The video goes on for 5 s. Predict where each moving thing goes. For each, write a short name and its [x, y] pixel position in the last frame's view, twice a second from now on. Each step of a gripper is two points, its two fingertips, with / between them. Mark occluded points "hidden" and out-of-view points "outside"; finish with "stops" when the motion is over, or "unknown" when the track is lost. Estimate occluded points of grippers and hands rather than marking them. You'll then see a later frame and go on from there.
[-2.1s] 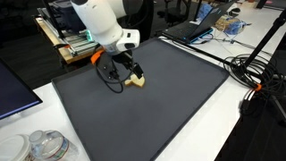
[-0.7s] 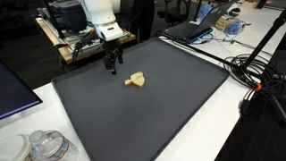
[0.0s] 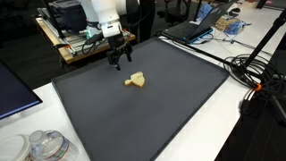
gripper: [119, 70]/[130, 62] [128, 65]/[138, 58] [128, 66]/[138, 59] [129, 67]/[141, 62] [144, 52]/[156, 51] [152, 42]/[162, 45] [150, 52]/[162, 55] [145, 69]/[158, 71] [141, 83]/[157, 82] [143, 98]/[159, 91] [143, 95]/[157, 86]

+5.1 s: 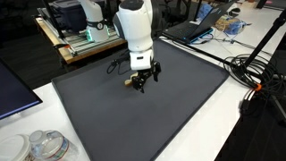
gripper: [143, 92]/[155, 82] [136, 80]/[148, 68] [131, 75]/[142, 63] [130, 78]/[141, 67] [130, 75]/[141, 67] [124, 69]/[137, 63] [122, 67]/[135, 62] [122, 65]/[135, 60] [134, 65]/[141, 59] [132, 73]/[138, 65] [134, 77]/[141, 68]

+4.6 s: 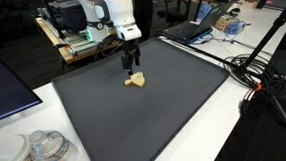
gripper: [131, 74]/[138, 66] [135, 77]/[142, 68] [138, 76]/[145, 68] [138, 78]/[146, 70] [138, 84]/[145, 78] [139, 87]/[146, 81] [142, 86]/[145, 83] [143, 85]/[144, 85] [143, 85]/[144, 85] [142, 86]/[146, 83] [144, 83]/[150, 76]

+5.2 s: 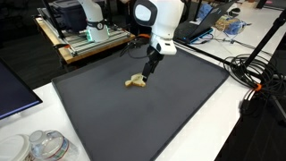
gripper: [145, 81]/[151, 73] [153, 79]/[155, 71] [153, 83]/[153, 76] [158, 84]/[155, 77] [157, 78]/[153, 72] [155, 71]/[150, 67] [149, 68]/[145, 64] [142, 61]/[141, 59] [137, 56]/[139, 55] [126, 59]/[132, 56] [116, 66]/[126, 61]

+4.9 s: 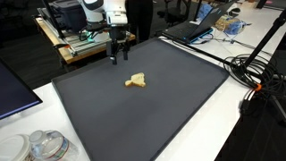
gripper: [116, 64]/[126, 60] [120, 72]/[130, 65] [122, 74]/[132, 66] [122, 74]/[133, 66] [121, 79]/[131, 68] [120, 79]/[130, 65] [119, 80]/[131, 67] [126, 80]/[140, 70] [134, 84]/[147, 75] [140, 79]/[153, 75] [149, 74]/[161, 72]

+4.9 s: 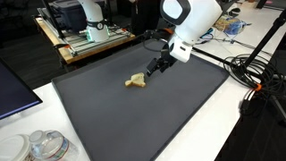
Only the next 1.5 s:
gripper: [148, 75]/[160, 72] [150, 67]/[163, 65] [140, 50]/[155, 47] [121, 33]/[136, 29]

